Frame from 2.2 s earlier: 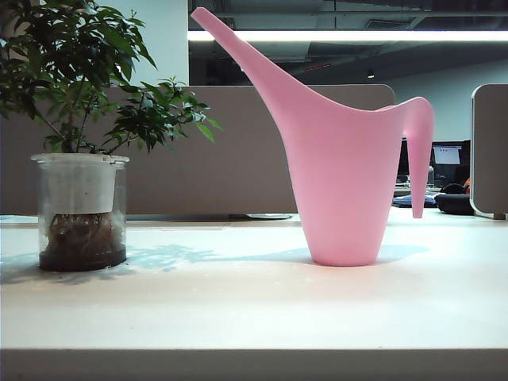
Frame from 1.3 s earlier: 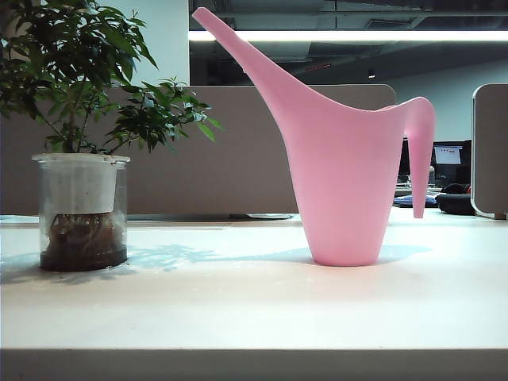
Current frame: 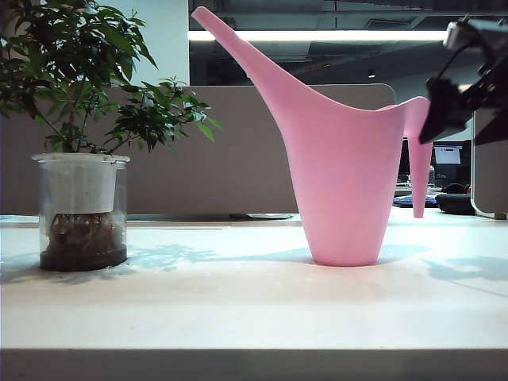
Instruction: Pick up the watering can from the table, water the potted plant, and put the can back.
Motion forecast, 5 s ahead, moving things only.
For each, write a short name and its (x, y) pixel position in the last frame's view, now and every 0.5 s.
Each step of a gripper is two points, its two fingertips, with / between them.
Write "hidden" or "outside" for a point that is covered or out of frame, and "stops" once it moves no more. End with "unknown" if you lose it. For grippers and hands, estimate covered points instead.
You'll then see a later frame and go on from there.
pink watering can: (335, 152) (335, 152) (338, 152) (343, 143) (340, 99) (318, 51) (299, 51) (294, 39) (284, 36) (292, 41) (315, 44)
robot's right gripper: (428, 137)/(485, 138) (415, 174)/(463, 177) (391, 153)/(430, 157) (405, 161)/(418, 163) (416, 89)/(430, 90) (374, 17)/(388, 11) outside outside outside outside outside

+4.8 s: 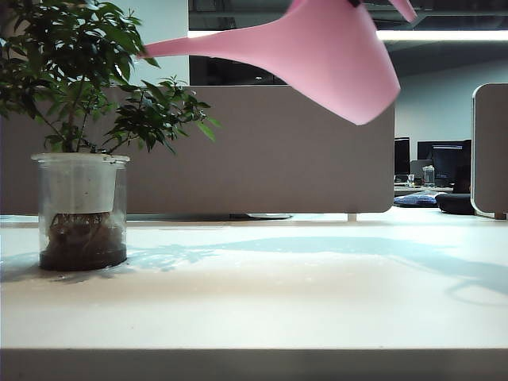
pink watering can: (311, 46) (321, 41) (323, 98) (324, 155) stops
robot's left gripper: outside outside outside outside outside outside outside outside (27, 74)/(27, 74) (27, 154)/(27, 154) outside
robot's right gripper: outside (393, 39)/(408, 37) (398, 130)/(413, 130) (394, 153)/(417, 154) (400, 162)/(427, 163) (413, 146)/(446, 147) (464, 46)/(467, 46) outside outside outside outside

